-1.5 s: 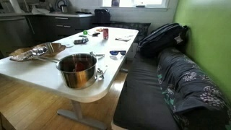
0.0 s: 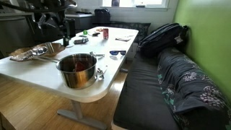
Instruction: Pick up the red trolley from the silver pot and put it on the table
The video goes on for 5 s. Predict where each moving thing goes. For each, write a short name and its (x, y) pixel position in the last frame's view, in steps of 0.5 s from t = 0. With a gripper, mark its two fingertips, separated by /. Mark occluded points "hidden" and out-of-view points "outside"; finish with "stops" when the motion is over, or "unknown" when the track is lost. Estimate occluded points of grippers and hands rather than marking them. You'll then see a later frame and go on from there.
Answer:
small red toy trolley: (79, 69) (79, 69) (79, 69) (79, 69) (79, 70) (77, 59) (74, 45) (71, 32) (74, 35) (79, 39) (84, 40)
gripper: (66, 46)/(46, 37) (79, 62)/(58, 57) (82, 61)/(62, 56) (86, 66)/(69, 61) (79, 68)/(71, 66) (76, 66)/(75, 65) (71, 40)/(70, 40) (67, 29)/(66, 29) (68, 31)/(67, 30) (76, 39)/(75, 39) (80, 40)/(79, 40)

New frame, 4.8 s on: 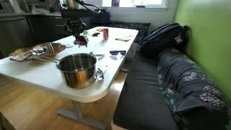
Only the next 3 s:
small red toy trolley: (82, 41) (85, 41) (88, 41) (82, 41) (75, 43) (76, 46) (77, 47)
gripper: (78, 40)/(77, 40) (82, 41)/(81, 41) (82, 41)/(82, 41) (81, 41)/(80, 42) (71, 43)/(70, 44) (72, 46)/(72, 46) (78, 39)/(72, 43)

